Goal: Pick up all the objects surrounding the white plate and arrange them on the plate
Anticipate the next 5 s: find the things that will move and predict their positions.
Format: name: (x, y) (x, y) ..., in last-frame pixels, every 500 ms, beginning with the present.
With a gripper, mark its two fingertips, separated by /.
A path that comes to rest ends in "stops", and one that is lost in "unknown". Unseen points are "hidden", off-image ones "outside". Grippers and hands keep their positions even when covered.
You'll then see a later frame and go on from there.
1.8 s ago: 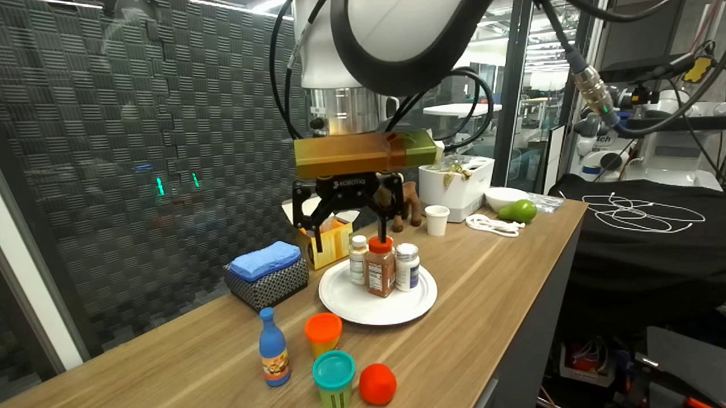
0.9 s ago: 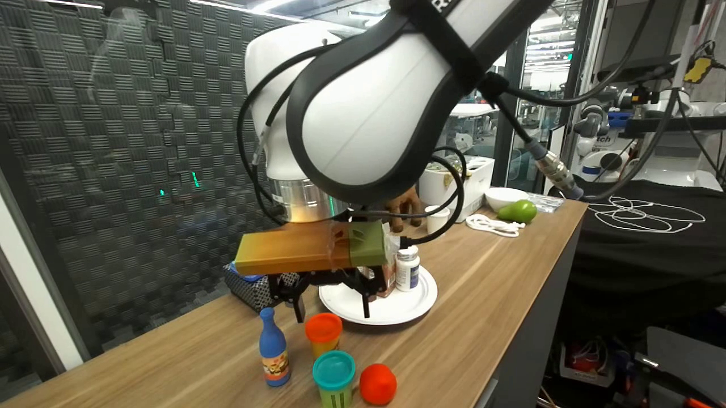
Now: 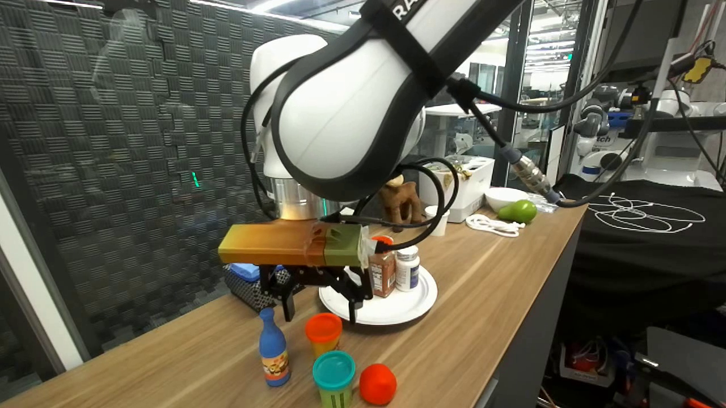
yellow tub with orange lid: (323, 337) (323, 336) (323, 334) (328, 306) (337, 282) (345, 274) (346, 279) stops
gripper: (351, 319)/(293, 317) (350, 328)/(298, 326) (340, 331)/(307, 330) (338, 300)/(307, 297) (353, 279)/(326, 276) (360, 270)/(335, 266) (361, 277)/(336, 273) (357, 264)/(313, 257) (337, 237)/(281, 233) (336, 208)/(267, 212) (358, 231)/(291, 246)

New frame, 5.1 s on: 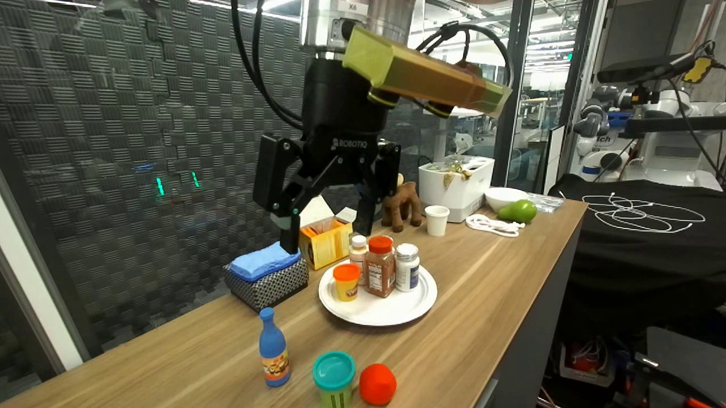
green tub with teal lid: (335, 381) (335, 381) (335, 381) (335, 381) (335, 381) (334, 382) (332, 384) (328, 339) (353, 308) (383, 294) (396, 287)
gripper: (359, 232)/(292, 248) (361, 244)/(296, 263) (352, 308)/(294, 350) (354, 349)/outside (353, 344)/(309, 406) (350, 347)/(306, 405) (338, 368)/(312, 402) (332, 330)/(304, 355) (367, 282)/(340, 297) (398, 284)/(372, 295) (410, 278)/(383, 286)

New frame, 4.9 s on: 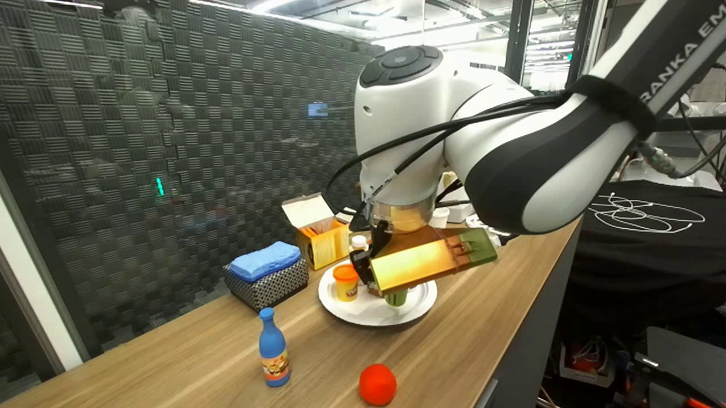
gripper: (409, 279)/(382, 287) (416, 285)/(390, 292) (422, 284)/(382, 294) (408, 280)/(354, 289) (370, 273)/(306, 275) (329, 281)/(264, 279) (304, 302)/(236, 306) (300, 294)/(233, 299) (297, 308)/(230, 315) (282, 315)/(236, 319) (266, 321)/(251, 322)

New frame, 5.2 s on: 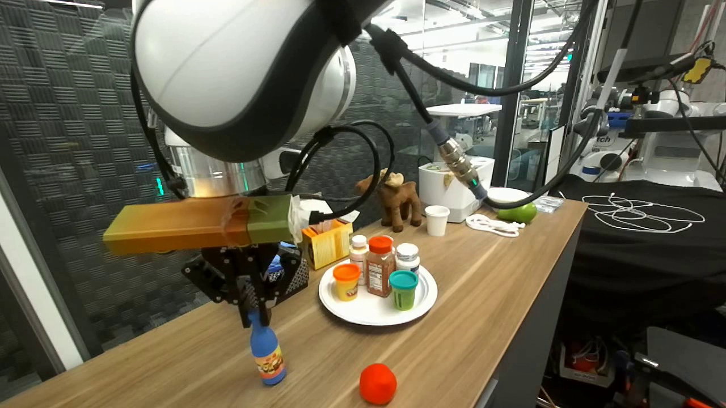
blue toy bottle: (267, 350) (272, 315) (304, 280) (325, 278) (345, 276) (365, 278) (375, 283) (385, 287) (388, 288) (399, 299) (402, 302)
gripper: (266, 319)/(251, 321) (271, 287)/(257, 288) (303, 257)/(291, 257) (326, 258)/(315, 257) (350, 255)/(339, 253) (368, 259)/(357, 257) (381, 270)/(370, 268) (390, 271)/(379, 269) (397, 269)/(386, 266) (421, 276)/(381, 267) (426, 275)/(374, 263)

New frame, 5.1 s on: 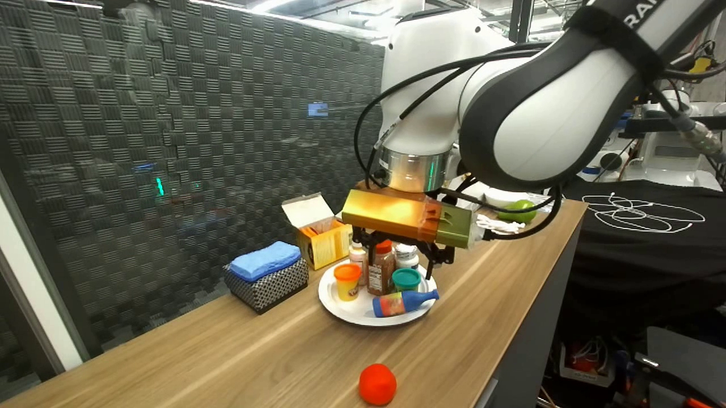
red toy tomato: (378, 384) (378, 384) (378, 384) (378, 384) (368, 383) (356, 382) (359, 340) (351, 301) (357, 294) (355, 298) (353, 299)
gripper: (425, 276)/(373, 264) (423, 277)/(371, 265) (406, 304)/(344, 297) (410, 379)/(338, 385) (397, 384)/(335, 393) (370, 379)/(334, 382) (371, 339)/(339, 338) (368, 289)/(341, 286) (353, 285)/(317, 282) (346, 270)/(315, 267) (388, 251)/(320, 249)

